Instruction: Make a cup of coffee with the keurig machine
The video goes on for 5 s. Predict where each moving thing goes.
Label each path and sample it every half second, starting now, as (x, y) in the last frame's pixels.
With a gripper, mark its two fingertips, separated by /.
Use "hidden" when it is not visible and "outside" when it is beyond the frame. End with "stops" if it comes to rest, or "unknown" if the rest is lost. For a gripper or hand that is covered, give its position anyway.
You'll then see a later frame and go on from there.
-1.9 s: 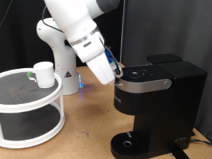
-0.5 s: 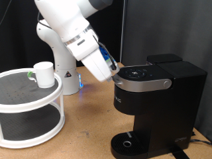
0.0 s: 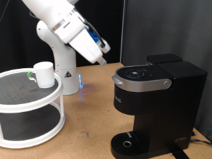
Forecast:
gripper: (109, 75)/(109, 75) (103, 58)/(103, 58) (103, 43)/(103, 43) (98, 46)/(98, 46) (87, 37)/(87, 37) (84, 34)/(84, 34) (75, 33)/(75, 33) (69, 31)/(69, 31) (58, 30)/(58, 30) (46, 26)/(46, 26) (39, 29)/(39, 29)

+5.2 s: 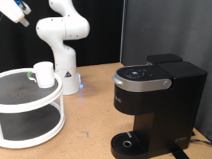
gripper: (34, 29)/(34, 29) (23, 25)/(23, 25) (22, 26)/(22, 26) (22, 39)/(22, 39) (23, 51)/(23, 51) (26, 60)/(26, 60) (30, 66)/(28, 63) (33, 72)/(30, 65) (37, 77)/(32, 68) (38, 77)/(33, 69) (37, 75)/(35, 71)

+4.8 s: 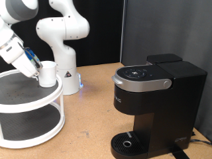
white mug with green-taped handle: (46, 74) (47, 71) (46, 62) (43, 50) (46, 46) (55, 49) (67, 54) (73, 57) (73, 66) (76, 82) (80, 93)
gripper: (38, 76)/(34, 70) (37, 73)/(36, 72) (37, 69)/(37, 69) (34, 56)/(34, 56) (32, 44)/(32, 43) (36, 46)/(37, 45) (49, 49)/(49, 48) (58, 53)/(59, 52) (61, 55)/(62, 54) (63, 68)/(63, 67) (67, 83)/(67, 82)

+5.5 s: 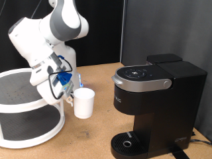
white mug with green-taped handle: (82, 103) (85, 109) (91, 113) (100, 116) (109, 118) (113, 122) (118, 126) (123, 130) (125, 131) (126, 134) (126, 134)
gripper: (71, 94)/(71, 93) (72, 101)/(73, 100) (75, 106)/(75, 105) (84, 110)/(84, 109) (93, 113)/(93, 112) (100, 114)/(100, 113) (105, 118)/(105, 117) (110, 123)/(110, 122) (113, 127)/(113, 126) (115, 127)/(115, 125) (115, 130)/(114, 120)

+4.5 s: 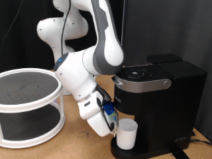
gripper: (115, 127)/(115, 125) (115, 130)/(114, 120) (106, 123)/(105, 109) (93, 112)/(93, 99) (89, 109)/(90, 96) (86, 93)/(88, 83) (88, 74)/(91, 65) (86, 56)/(90, 48) (85, 46)/(89, 39) (95, 44)/(96, 37) (106, 41)/(101, 34)

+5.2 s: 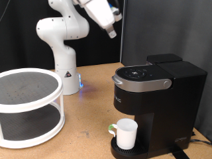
gripper: (107, 42)/(102, 34) (118, 32)/(110, 27) (134, 28)/(123, 23) (148, 32)/(134, 27) (143, 49)/(130, 42) (138, 67)/(130, 61) (140, 68)/(139, 68) (140, 69)/(140, 69) (137, 72)/(137, 72) (135, 72)/(135, 72) (133, 73)/(133, 73)

